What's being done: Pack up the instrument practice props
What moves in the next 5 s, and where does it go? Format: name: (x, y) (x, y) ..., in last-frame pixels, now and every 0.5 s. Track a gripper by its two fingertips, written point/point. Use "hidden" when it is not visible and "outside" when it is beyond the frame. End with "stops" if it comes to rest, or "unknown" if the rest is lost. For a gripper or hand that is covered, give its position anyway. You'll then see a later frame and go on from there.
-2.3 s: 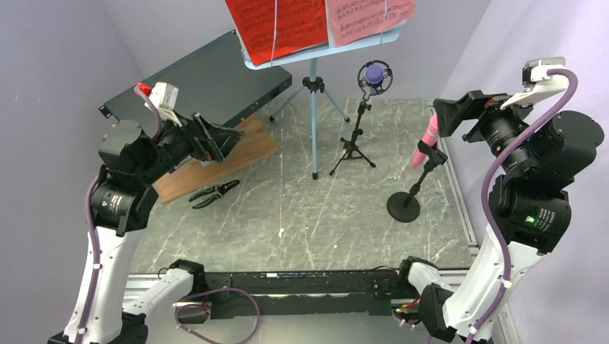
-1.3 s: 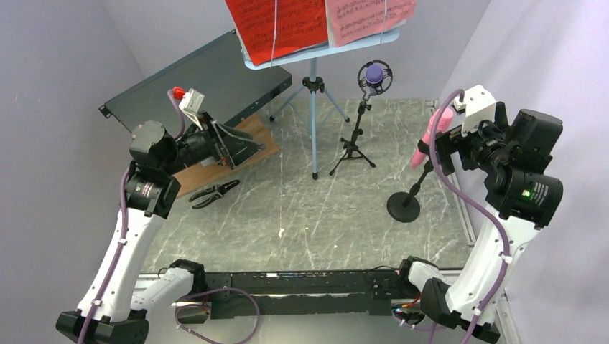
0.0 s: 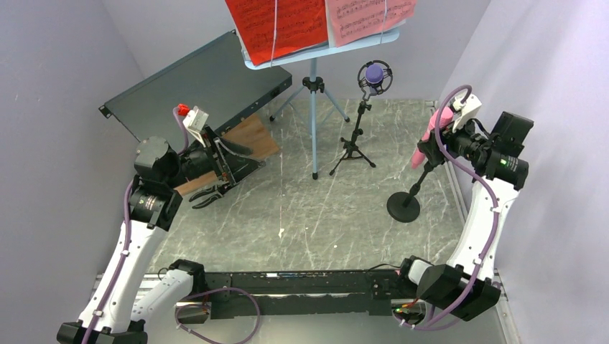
pink microphone: (430, 137) (428, 136) (392, 146) (363, 160) (350, 166) stops
black round-base microphone stand: (415, 187) (414, 186) (384, 196) (363, 202) (354, 206) stops
robot's left gripper: (252, 149)/(264, 161) (252, 150)/(264, 162) (290, 166)/(303, 183) (332, 162)/(344, 189) (340, 172)/(349, 201) (338, 170)/(348, 198) (333, 159)/(347, 190) (325, 154)/(341, 184) (330, 152)/(344, 184) (341, 153)/(354, 182) (348, 155)/(359, 178)
robot's right gripper: (419, 143)/(440, 131) (412, 142)/(422, 134) (380, 154)/(387, 143) (348, 169)/(349, 155) (344, 190)/(341, 163) (363, 193)/(365, 159) (367, 205)/(371, 172) (367, 208)/(373, 175) (367, 207)/(372, 174) (367, 205)/(372, 173) (363, 191)/(367, 162)

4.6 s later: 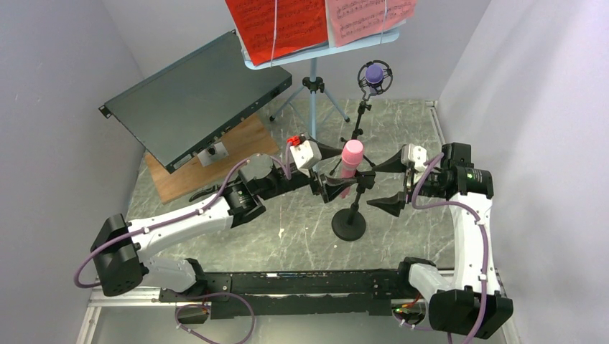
pink microphone: (349, 167) (349, 167) (349, 164) (358, 156) (366, 148) (374, 140) (379, 140) (393, 134) (407, 126) (412, 136) (407, 149)
robot's left gripper: (343, 152)/(356, 179) (350, 156)/(359, 176) (351, 160)/(355, 168) (335, 162)/(339, 172) (345, 141)/(350, 151) (376, 130)/(382, 138) (381, 129)/(386, 136) (352, 122)/(371, 149) (321, 149)/(341, 177) (307, 164)/(327, 189) (298, 169)/(319, 192)
robot's right gripper: (367, 200)/(372, 169) (362, 186)/(365, 163) (364, 179)/(365, 170) (364, 195)/(368, 163) (371, 183)/(376, 147) (370, 168)/(372, 141) (369, 156)/(370, 147) (382, 151)/(383, 142) (397, 130)/(403, 124) (405, 145)/(414, 143) (398, 153)/(405, 154)

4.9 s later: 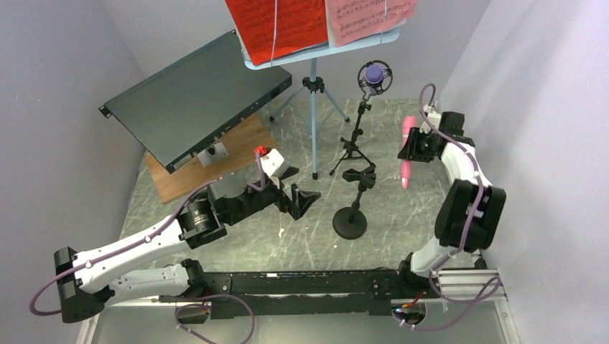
pink microphone: (407, 150) (404, 142) (399, 142) (393, 142) (387, 141) (380, 141) stops
robot's left gripper: (299, 169)/(320, 192) (295, 171)/(317, 193) (298, 174)/(319, 195) (305, 178)/(324, 200) (315, 182)/(332, 207) (319, 185)/(334, 210) (331, 187)/(344, 213) (348, 187)/(358, 211) (361, 194)/(364, 202) (362, 193)/(362, 193) (358, 184)/(358, 184)
robot's right gripper: (399, 156)/(407, 156) (397, 147)/(405, 148) (396, 143)/(409, 145) (399, 146)/(417, 148) (383, 173)/(399, 154) (364, 208)/(368, 179) (365, 210)/(369, 183) (364, 215)/(368, 188) (363, 215)/(366, 188) (356, 218)/(356, 193) (350, 208)/(350, 195)

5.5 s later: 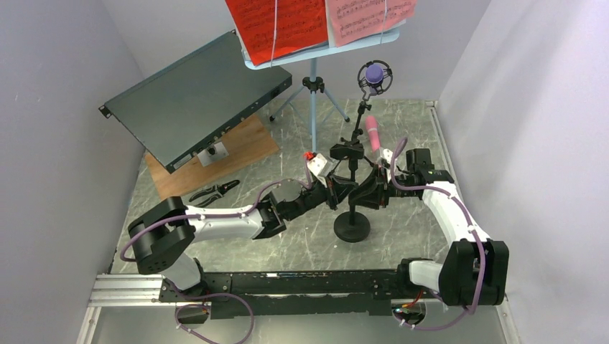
black round-base microphone stand: (351, 195) (350, 180) (348, 195) (350, 195) (351, 192) (352, 181) (349, 187) (346, 194) (345, 195) (346, 188) (345, 187)
robot's left gripper: (357, 182)/(357, 183) (351, 167)/(352, 168) (352, 181)/(352, 181) (354, 181)/(354, 181) (354, 181)/(354, 181) (353, 164)/(353, 165) (344, 181)/(344, 181) (341, 183)/(341, 183) (349, 185)/(349, 185) (348, 174)/(348, 174) (347, 176)/(347, 177)
robot's right gripper: (349, 201)/(349, 195) (347, 183)/(349, 179) (347, 208)/(349, 185) (348, 212)/(345, 190) (345, 199)/(345, 194) (344, 182)/(347, 178) (346, 203)/(348, 181) (346, 215)/(343, 190) (342, 201)/(342, 197) (343, 188)/(345, 184) (343, 193)/(346, 183)

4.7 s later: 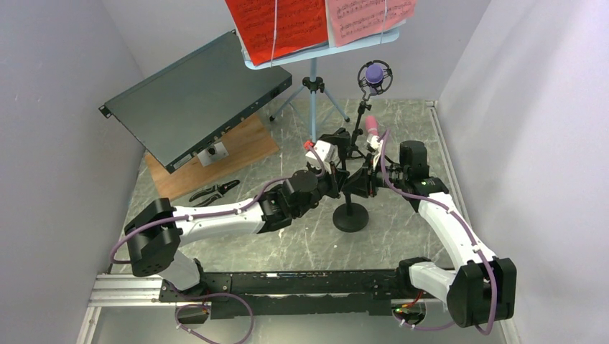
black round-base microphone stand: (346, 185) (344, 188) (343, 182) (346, 178) (347, 177) (348, 174) (349, 170) (349, 169) (350, 168) (351, 168) (355, 165)
robot's left gripper: (348, 172)/(348, 172) (346, 177)/(346, 177) (343, 168)/(343, 168) (317, 161)/(336, 175) (336, 167)/(348, 186) (352, 178)/(353, 179) (352, 167)/(356, 167) (323, 168)/(341, 174) (349, 178)/(356, 190) (354, 177)/(355, 178) (353, 166)/(358, 166)
robot's right gripper: (343, 186)/(345, 182) (343, 199)/(347, 182) (340, 205)/(341, 191) (342, 200)/(342, 197) (342, 200)/(341, 197) (342, 199)/(341, 196) (345, 185)/(347, 183) (344, 197)/(345, 194) (343, 199)/(343, 196) (343, 196)/(343, 193) (346, 185)/(348, 183)

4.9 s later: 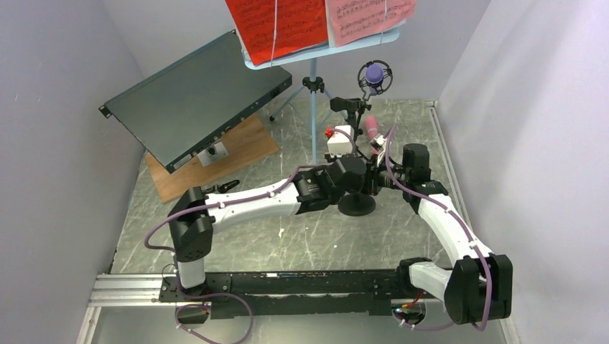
black round-base microphone stand: (354, 162) (358, 181) (361, 192) (361, 193) (362, 190) (362, 169) (362, 162) (361, 190) (361, 205) (394, 183) (406, 163)
robot's left gripper: (355, 165)/(360, 165) (334, 183)/(353, 205) (338, 190)/(347, 221) (359, 184)/(365, 211) (366, 191)/(366, 192) (364, 171)/(366, 172) (341, 175)/(364, 181) (323, 175)/(339, 196) (343, 186)/(351, 213) (333, 188)/(343, 215) (318, 187)/(330, 214)
robot's right gripper: (347, 183)/(348, 181) (350, 194)/(350, 190) (352, 206)/(351, 201) (351, 207)/(351, 202) (351, 204)/(350, 199) (351, 190)/(352, 186) (352, 185)/(353, 182) (351, 204)/(351, 200) (351, 212)/(350, 207) (380, 186)/(382, 182) (404, 163)/(405, 160)

